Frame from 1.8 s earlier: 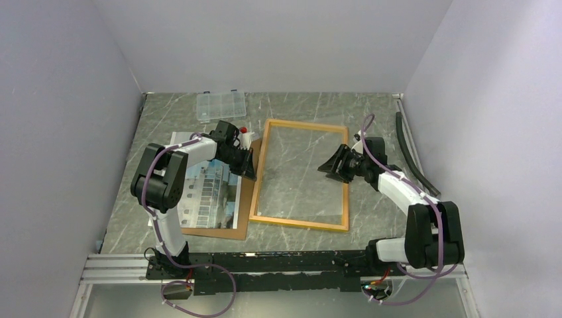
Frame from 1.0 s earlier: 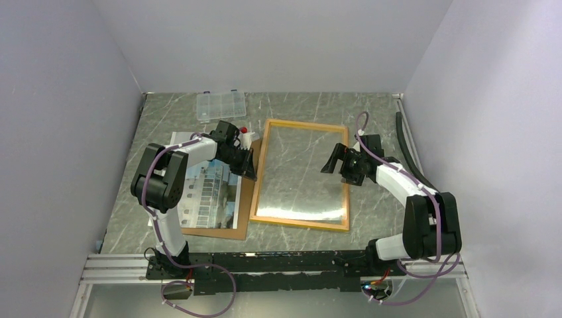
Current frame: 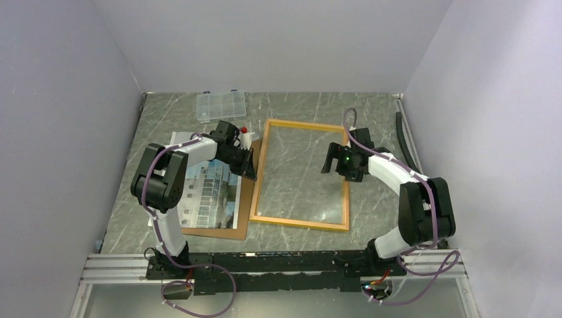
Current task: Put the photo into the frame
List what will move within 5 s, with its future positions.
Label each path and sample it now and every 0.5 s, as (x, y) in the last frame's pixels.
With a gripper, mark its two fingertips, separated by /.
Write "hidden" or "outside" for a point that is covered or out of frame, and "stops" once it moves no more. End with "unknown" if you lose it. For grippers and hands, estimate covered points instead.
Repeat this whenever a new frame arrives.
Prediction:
yellow wooden picture frame: (302, 174) (302, 174) (302, 174) (302, 174) (303, 174) (304, 174) (304, 174) (304, 174) (302, 166) (293, 152) (284, 146)
clear glazing sheet: (302, 174) (302, 174) (302, 174) (302, 174) (303, 174) (304, 174) (304, 174) (304, 174) (302, 166) (293, 152) (284, 146)
robot's right gripper: (322, 172)/(344, 178) (323, 167)/(346, 172) (323, 168)/(346, 173) (323, 172)/(345, 178) (322, 171)/(344, 178) (302, 169)/(319, 177) (331, 163)/(352, 174) (332, 180)/(352, 191) (332, 166)/(349, 178) (326, 139)/(331, 143) (313, 135)/(314, 137)

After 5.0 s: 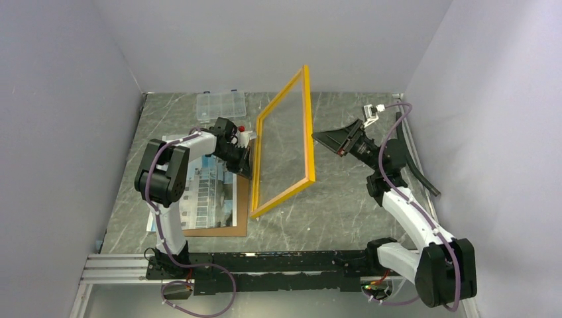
yellow wooden picture frame: (283, 146) (278, 144) (269, 142) (271, 142) (272, 142) (272, 141) (271, 141) (267, 140) (260, 138) (265, 139) (273, 140)
clear glazing sheet: (283, 146) (278, 144) (269, 142) (270, 142) (271, 142) (271, 141) (270, 141) (266, 140) (260, 139) (264, 139) (272, 140)
robot's left gripper: (252, 179)/(252, 179) (252, 180)/(252, 180) (255, 180)/(255, 180) (256, 181)/(256, 181) (253, 175)/(253, 175) (236, 143)/(243, 145) (252, 124)/(264, 135) (269, 138)/(282, 153) (255, 134)/(271, 151) (265, 130)/(280, 147) (272, 122)/(287, 141)
robot's right gripper: (312, 134)/(312, 136) (305, 129)/(304, 133) (283, 132)/(282, 139) (278, 129)/(278, 139) (277, 121)/(277, 131) (276, 121)/(277, 130) (274, 122)/(275, 129) (269, 121)/(270, 127) (270, 121)/(270, 126) (269, 117)/(272, 127) (281, 110)/(285, 121)

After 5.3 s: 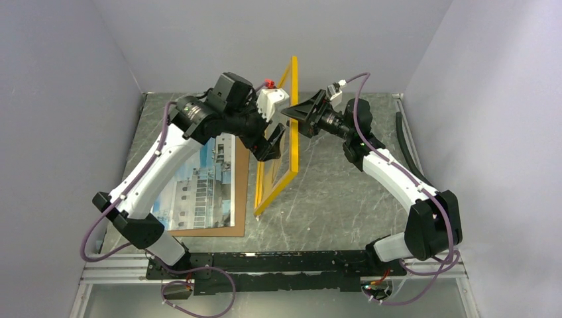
yellow wooden picture frame: (277, 141) (276, 141) (276, 141) (277, 141) (281, 141) (289, 144) (297, 148) (294, 156) (290, 161) (290, 166) (290, 168)
clear glazing sheet: (275, 141) (274, 141) (274, 141) (274, 141) (271, 141) (264, 142) (255, 143) (246, 143) (242, 141) (238, 137) (231, 129)
robot's left gripper: (265, 136)/(280, 155) (271, 134)/(286, 153) (270, 136)/(283, 154) (267, 137)/(275, 148) (266, 142)/(266, 142) (261, 139)/(261, 139) (257, 133)/(257, 133) (243, 116)/(243, 116) (237, 107)/(237, 107) (237, 106)/(237, 106) (231, 93)/(231, 93)
robot's right gripper: (282, 111)/(286, 122) (282, 114)/(285, 121) (283, 116)/(284, 122) (283, 115)/(284, 122) (286, 117)/(289, 124) (302, 122)/(306, 128) (313, 133)/(318, 138) (319, 158)/(322, 160) (320, 168)/(325, 170) (326, 174)/(334, 177) (322, 173)/(342, 177)

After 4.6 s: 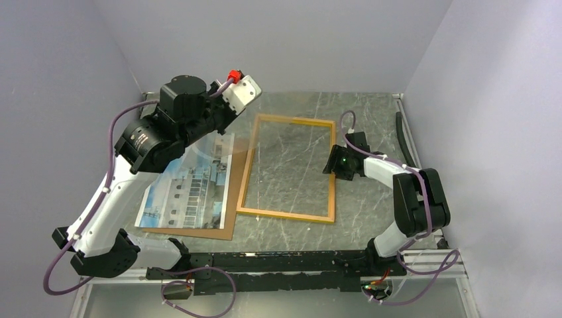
yellow wooden picture frame: (290, 168) (290, 168) (290, 168) (293, 168) (299, 168) stops
clear glazing sheet: (237, 136) (229, 126) (221, 122) (219, 126) (224, 131) (230, 137) (237, 150) (244, 159) (250, 163) (255, 164) (263, 165)
robot's left gripper: (237, 103)/(237, 103) (227, 90)/(227, 90) (210, 90)/(210, 90) (204, 95)/(204, 95) (213, 100)/(213, 100) (228, 117)/(228, 117) (250, 146)/(250, 146) (258, 157)/(258, 157) (261, 169)/(261, 169) (260, 168)/(268, 178) (244, 158)/(261, 172)
robot's right gripper: (325, 172)/(337, 176) (305, 169)/(326, 171) (239, 170)/(261, 166) (249, 173)/(259, 171) (252, 177)/(264, 177) (270, 138)/(290, 147) (289, 135)/(301, 151) (280, 141)/(289, 159) (279, 143)/(287, 159) (277, 155)/(278, 157) (287, 152)/(287, 152)

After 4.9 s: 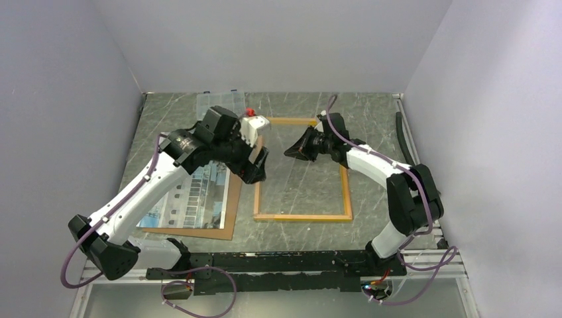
clear glazing sheet: (262, 165) (272, 166) (283, 168) (283, 172) (284, 174) (288, 163) (293, 153) (303, 150) (307, 151) (302, 155) (295, 156)
robot's left gripper: (249, 162)/(265, 177) (216, 153)/(235, 159) (230, 165)/(242, 171) (237, 172)/(245, 179) (237, 178)/(245, 184) (237, 173)/(248, 181) (234, 148)/(249, 157) (237, 158)/(251, 164) (248, 161)/(261, 166) (257, 162)/(262, 165) (257, 159)/(261, 162)
robot's right gripper: (286, 153)/(286, 153) (305, 152)/(305, 152) (310, 156)/(311, 157) (307, 178)/(316, 184) (306, 186)/(312, 193) (310, 171)/(310, 171) (325, 139)/(325, 139) (344, 129)/(344, 129) (346, 133)/(347, 133) (339, 151)/(339, 151) (326, 153)/(326, 153)

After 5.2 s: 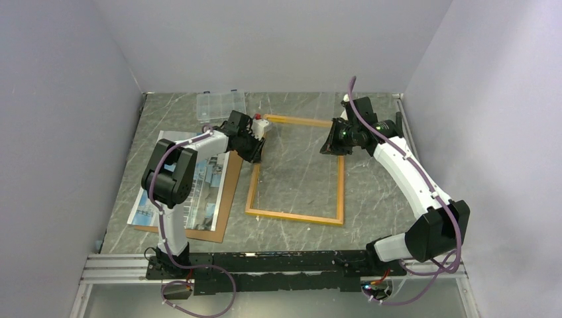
clear glazing sheet: (293, 156) (287, 150) (281, 144) (280, 145) (282, 147) (284, 149) (285, 152) (289, 158) (292, 163) stops
robot's left gripper: (256, 159)/(260, 162) (232, 135)/(245, 139) (230, 150)/(241, 152) (230, 153)/(240, 155) (232, 157)/(242, 159) (237, 159)/(245, 160) (241, 163)/(248, 164) (245, 165)/(252, 167) (248, 167)/(254, 169) stops
robot's right gripper: (322, 151)/(322, 151) (317, 134)/(317, 134) (309, 135)/(309, 135) (309, 142)/(309, 142) (312, 142)/(312, 142) (314, 141)/(315, 141) (316, 145)/(316, 145) (319, 153)/(319, 153) (322, 158)/(322, 159) (327, 161)/(327, 161) (324, 155)/(324, 156)

